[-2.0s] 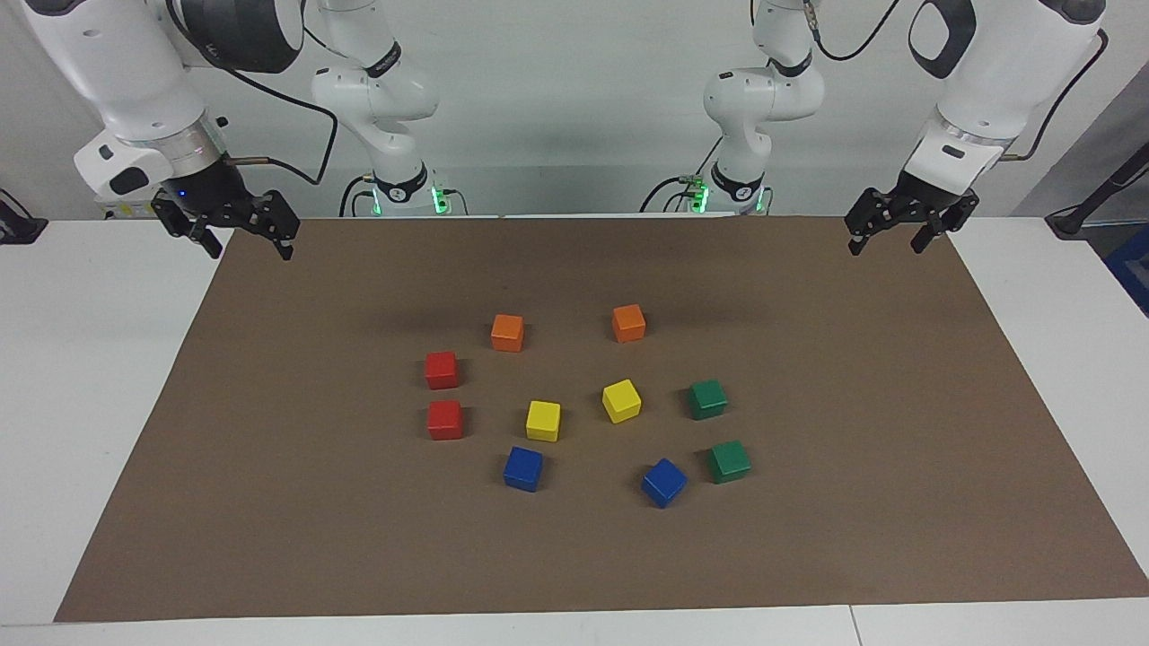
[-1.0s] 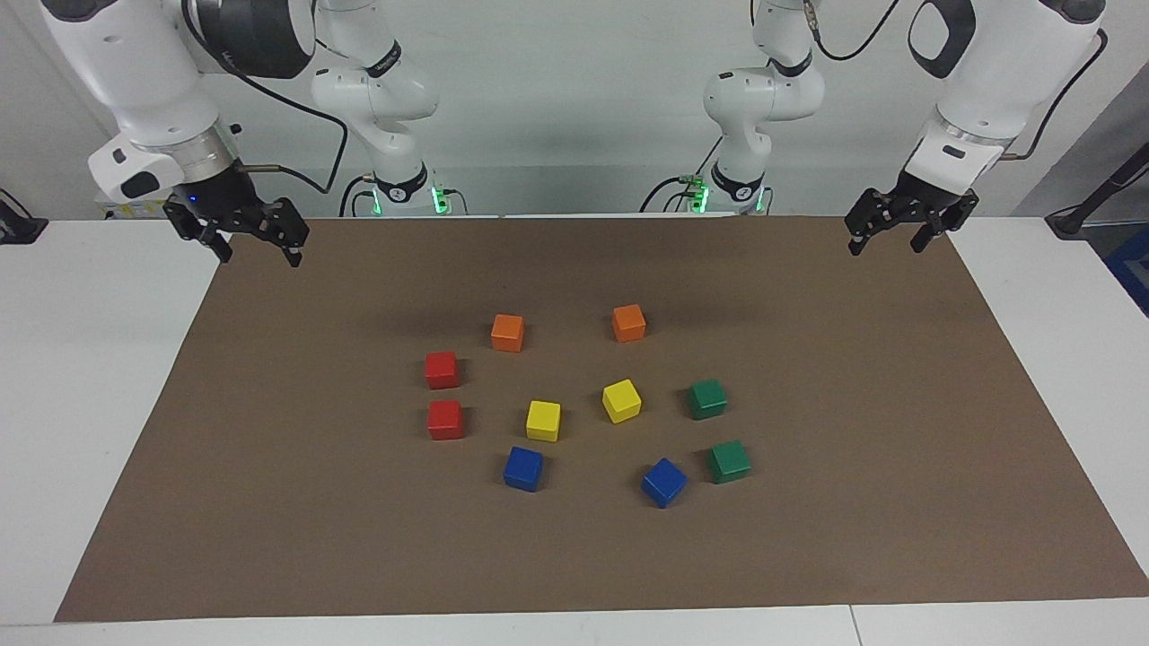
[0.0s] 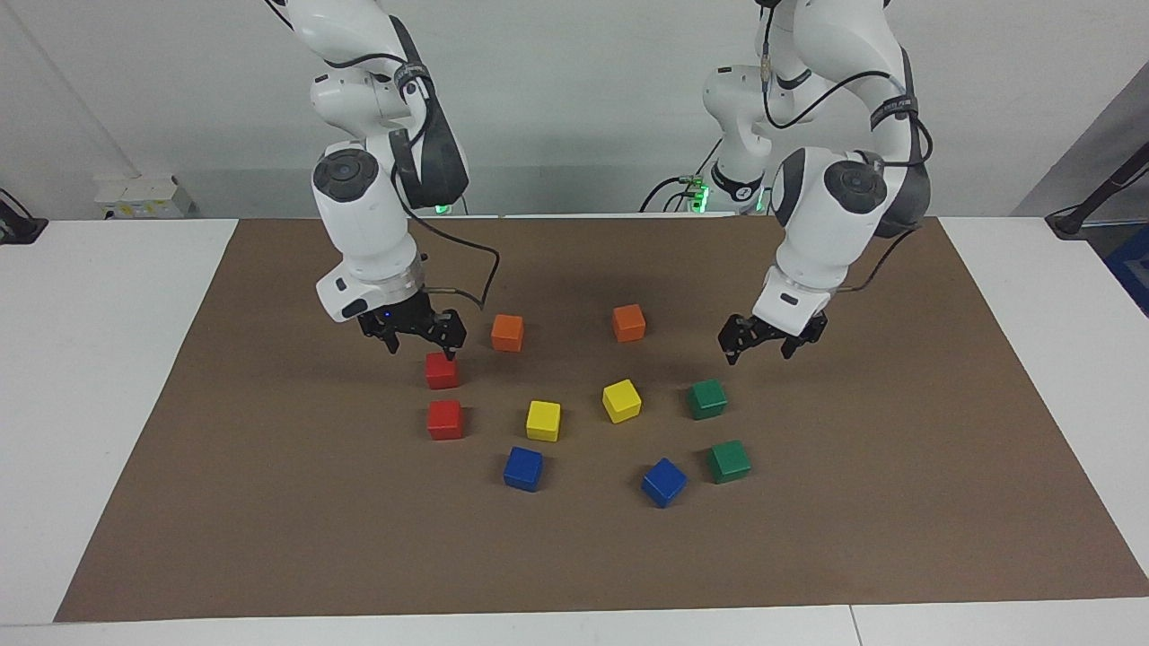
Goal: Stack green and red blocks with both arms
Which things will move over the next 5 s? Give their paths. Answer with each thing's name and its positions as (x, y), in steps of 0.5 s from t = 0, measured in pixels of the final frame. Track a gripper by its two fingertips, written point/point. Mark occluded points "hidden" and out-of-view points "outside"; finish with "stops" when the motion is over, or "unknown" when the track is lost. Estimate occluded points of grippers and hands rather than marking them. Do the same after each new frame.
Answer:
red block: (442, 370) (442, 370) (442, 370) (442, 370) (374, 380) (298, 384) (296, 395) (303, 398) stops
green block: (707, 398) (707, 398) (707, 398) (707, 398) (710, 400) (767, 398) (921, 371) (905, 379) (896, 389) stops
robot's left gripper: (729, 373)/(778, 366) (694, 410)/(740, 400) (689, 413)/(734, 402) (685, 415)/(725, 404) (694, 415)/(720, 409) (816, 400)/(844, 396) (903, 382)/(930, 380) (886, 394)/(913, 394) (877, 397)/(911, 399) (885, 390)/(937, 394) (779, 417)/(829, 408)
robot's right gripper: (400, 355)/(451, 362) (413, 365)/(461, 372) (425, 365)/(471, 370) (427, 369)/(466, 372) (389, 377)/(418, 377) (280, 386)/(312, 383) (287, 397)/(318, 393) (292, 399)/(322, 395) (294, 403)/(323, 399) (292, 403)/(325, 399) (269, 395)/(322, 389)

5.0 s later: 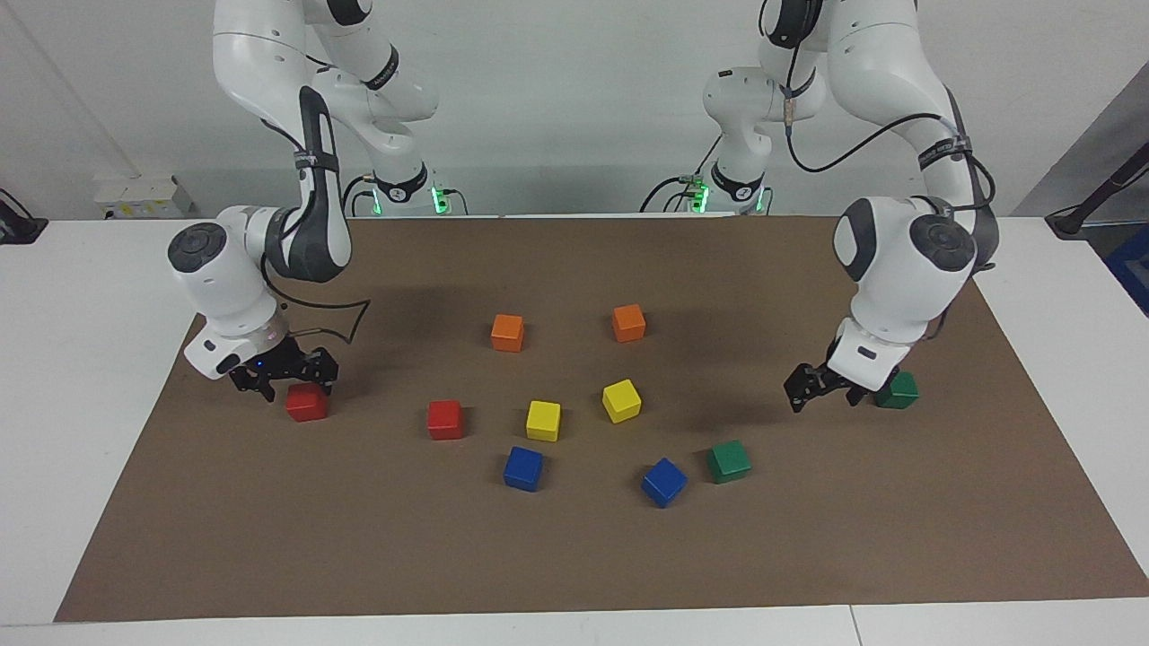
green block: (729, 461) (729, 461) (729, 461) (730, 461) (734, 461) (833, 429) (935, 391) (921, 390) (920, 385) stops
robot's left gripper: (779, 417)/(829, 408) (731, 457)/(778, 445) (710, 467)/(756, 453) (715, 475)/(753, 464) (724, 475)/(751, 468) (812, 443)/(842, 437) (911, 398)/(944, 401) (901, 397)/(933, 403) (900, 391)/(930, 397) stops
robot's right gripper: (269, 395)/(322, 389) (277, 380)/(339, 377) (372, 389)/(432, 392) (391, 400)/(437, 401) (409, 407)/(455, 407) (416, 406)/(461, 403) (413, 406)/(462, 401) (412, 414)/(461, 410) (415, 419)/(463, 415) stops

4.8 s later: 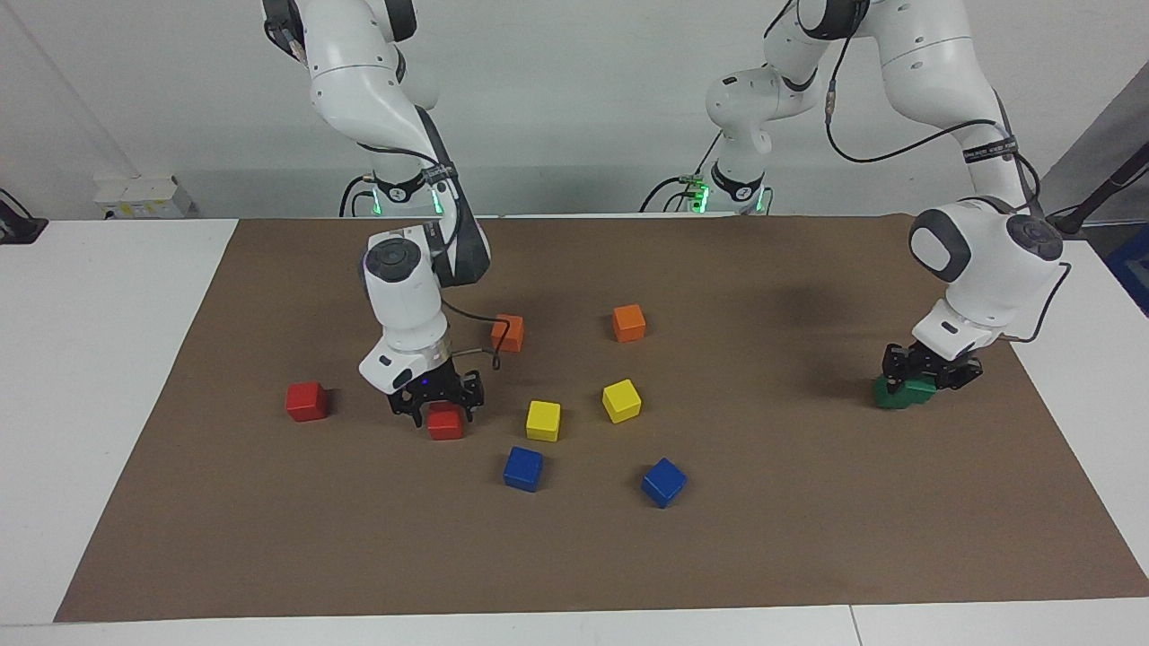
red block: (445, 420) (444, 421) (382, 404) (289, 379) (271, 385) (276, 391) (281, 392) (277, 397) (279, 398) (287, 393) (291, 389)
robot's left gripper: (895, 390)/(925, 395) (888, 384)/(940, 393) (919, 372)/(977, 380) (918, 328)/(974, 326) (903, 272)/(955, 264) (898, 255)/(952, 247) (882, 245)/(936, 238) (880, 251)/(935, 245) (872, 242)/(927, 236) stops
robot's right gripper: (420, 424)/(467, 420) (429, 427)/(458, 424) (381, 413)/(412, 411) (266, 380)/(302, 375) (249, 392)/(284, 386) (263, 399)/(296, 394) (269, 396)/(302, 391) (263, 403)/(296, 398) (265, 404)/(298, 399) (274, 399)/(306, 394) (278, 394)/(310, 389)

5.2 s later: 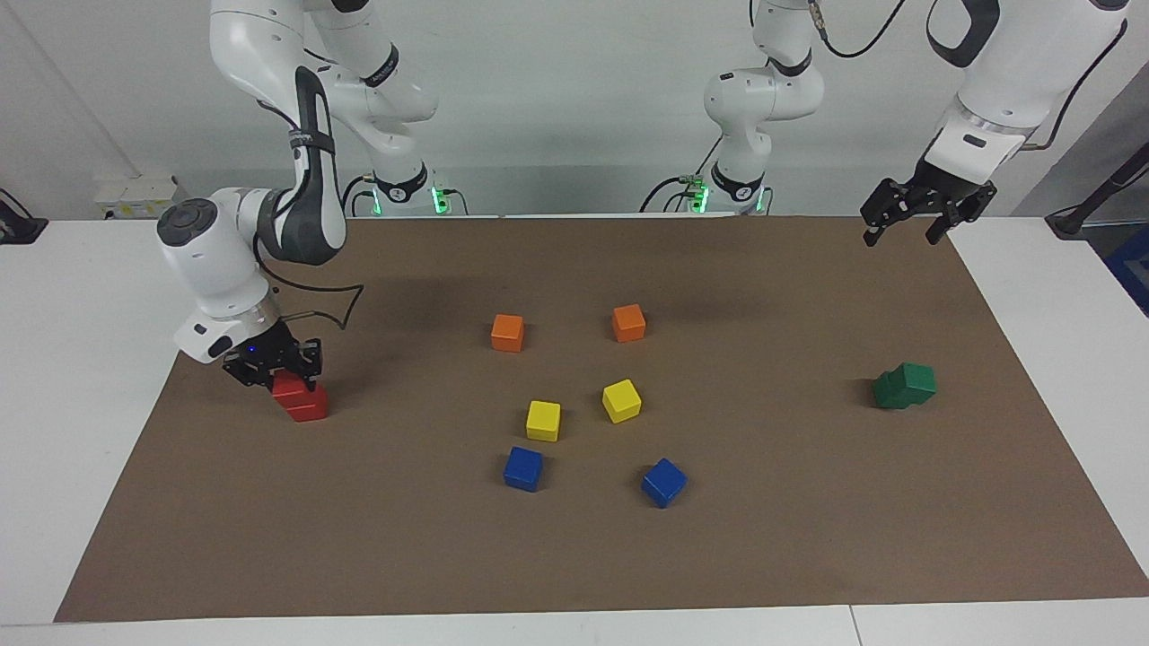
robot's right gripper: (278, 393)/(310, 388) (279, 393)/(310, 388) (267, 391)/(319, 383) (259, 393)/(315, 385) (243, 356)/(304, 349) (245, 283)/(308, 279) (242, 267)/(305, 263) (248, 266)/(312, 262) (243, 264)/(307, 260) stops

